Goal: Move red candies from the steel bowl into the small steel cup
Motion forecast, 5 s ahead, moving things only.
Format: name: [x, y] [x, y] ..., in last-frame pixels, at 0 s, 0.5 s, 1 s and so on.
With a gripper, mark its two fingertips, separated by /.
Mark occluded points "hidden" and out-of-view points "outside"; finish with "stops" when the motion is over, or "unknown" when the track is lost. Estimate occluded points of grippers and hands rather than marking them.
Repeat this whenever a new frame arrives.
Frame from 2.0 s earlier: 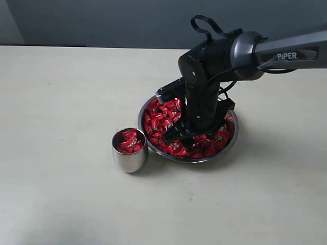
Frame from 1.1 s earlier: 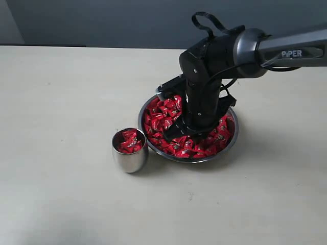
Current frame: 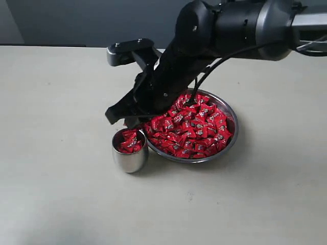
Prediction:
red wrapped candy: [130, 127] [126, 142] [125, 144] stops
robot's right gripper: [127, 126]/[134, 122] [121, 139]/[128, 135] [117, 140]/[133, 130] [123, 118]/[138, 107] [184, 94]/[199, 86] [193, 127]/[208, 121] [182, 129]/[196, 123] [182, 137]/[196, 131] [188, 133]/[188, 132] [190, 121]/[190, 121] [192, 129]/[192, 129]

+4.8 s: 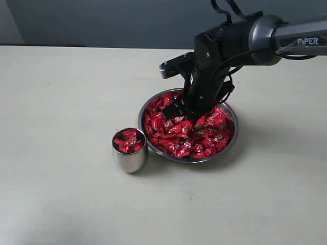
robot's right gripper: [190, 121]/[191, 121] [193, 131]/[193, 131] [190, 131]/[195, 128] [193, 124]/[193, 124] [190, 128]/[190, 127] [187, 129]/[192, 127] [185, 130]/[195, 124] [187, 129]/[197, 123] [184, 129]/[194, 123] [178, 123]/[188, 118] [169, 111]/[181, 107]

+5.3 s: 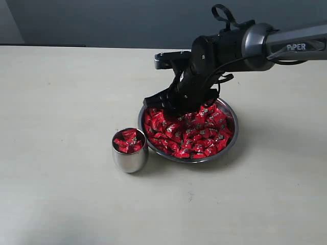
red wrapped candy: hidden [179, 120] [179, 120] [179, 120] [178, 120] [179, 117] [180, 114] [167, 84] [137, 100] [130, 134] [133, 131]
robot's right gripper: [164, 117]/[175, 115] [169, 107]/[180, 103] [174, 122]/[185, 117] [175, 117]/[180, 114] [177, 113]/[177, 113] [175, 95]/[175, 95] [178, 105]/[178, 105] [161, 73]/[161, 73] [130, 89]/[130, 89] [124, 123]/[124, 123] [129, 124]/[129, 124]

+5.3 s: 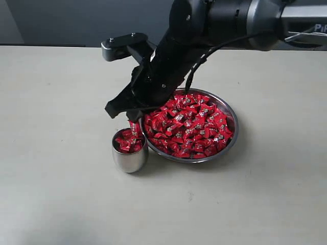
red wrapped candy: [135, 129] [135, 138] [134, 144] [135, 146] [136, 148] stops
robot's right gripper: [129, 119]/[129, 119] [129, 127]/[129, 127] [124, 135]/[124, 135] [121, 136]/[134, 127] [118, 114]/[131, 105] [136, 70]/[142, 66] [193, 38]/[193, 38] [202, 19]/[202, 19] [212, 12]/[212, 12] [307, 24]/[307, 24] outside

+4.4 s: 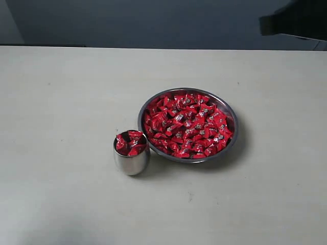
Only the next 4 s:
robot's right gripper: [279, 15]/[280, 15] outside outside outside outside stops

